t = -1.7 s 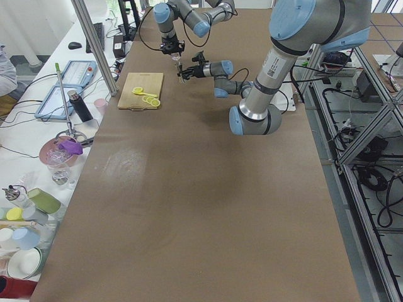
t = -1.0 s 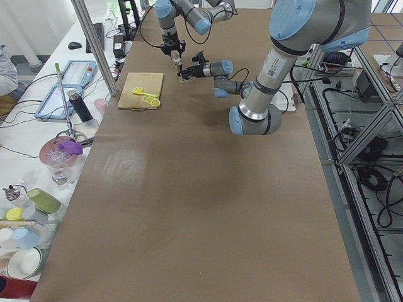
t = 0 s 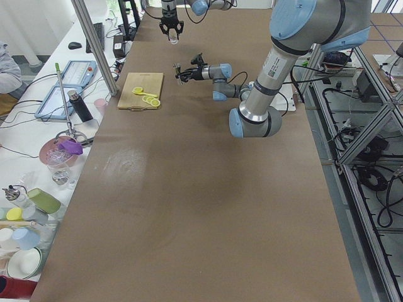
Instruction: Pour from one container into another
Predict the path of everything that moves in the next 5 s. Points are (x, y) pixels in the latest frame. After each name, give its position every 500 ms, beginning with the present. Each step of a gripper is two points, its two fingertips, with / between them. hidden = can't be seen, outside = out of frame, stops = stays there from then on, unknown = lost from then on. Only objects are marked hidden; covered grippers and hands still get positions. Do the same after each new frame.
small clear glass cup: (173, 38) (176, 38) (180, 38) (183, 39) (185, 43) (187, 46) (190, 52) (194, 59) (195, 61) stops
steel jigger: (178, 74) (176, 81) (173, 87) (170, 102) (168, 123) (165, 145) (167, 164) (175, 175) (180, 179) (184, 182) (186, 184)
robot's left gripper: (176, 77)/(178, 75) (174, 81)/(176, 80) (171, 87)/(173, 86) (167, 102)/(169, 100) (158, 126)/(161, 125) (159, 151)/(161, 149) (167, 170)/(168, 167) (174, 182)/(174, 178) (179, 185)/(179, 181) (181, 186)/(181, 182) (183, 189)/(182, 185)
robot's right gripper: (178, 42)/(171, 42) (183, 40)/(175, 40) (185, 40)/(178, 41) (185, 43)/(179, 44) (189, 45)/(182, 45) (191, 50)/(184, 49) (194, 57)/(188, 57) (198, 64)/(191, 63) stops

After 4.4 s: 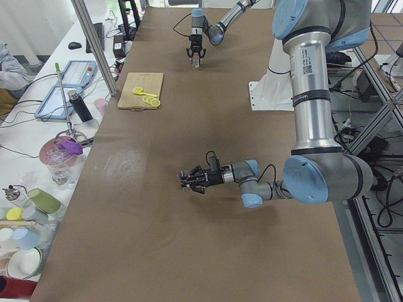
robot's left gripper: (181, 185)/(181, 182) (182, 189)/(182, 185) (183, 189)/(183, 186) (184, 190)/(183, 186) (184, 191)/(184, 186) (187, 195)/(185, 181) (190, 197)/(187, 180) (191, 189)/(189, 172) (194, 175)/(193, 159) (194, 155)/(194, 141) (189, 144)/(191, 131)
robot's right gripper: (200, 66)/(193, 65) (199, 66)/(193, 66) (201, 65)/(191, 65) (202, 64)/(190, 64) (199, 63)/(187, 62) (197, 59)/(185, 58) (190, 52)/(178, 49) (175, 37)/(165, 33) (163, 21)/(155, 17) (158, 6)/(154, 1) (164, 4)/outside

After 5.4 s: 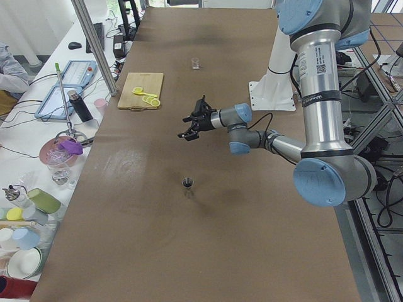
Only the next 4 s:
robot's left gripper: (178, 136)/(182, 122) (165, 141)/(169, 126) (160, 163)/(164, 146) (163, 202)/(164, 182) (174, 225)/(173, 203) (180, 233)/(183, 209) (183, 235)/(186, 211) (190, 237)/(193, 213) (191, 239)/(196, 215)
robot's right gripper: (170, 6)/outside (177, 7)/(178, 1) (185, 2)/outside (189, 3)/outside (190, 4)/outside stops

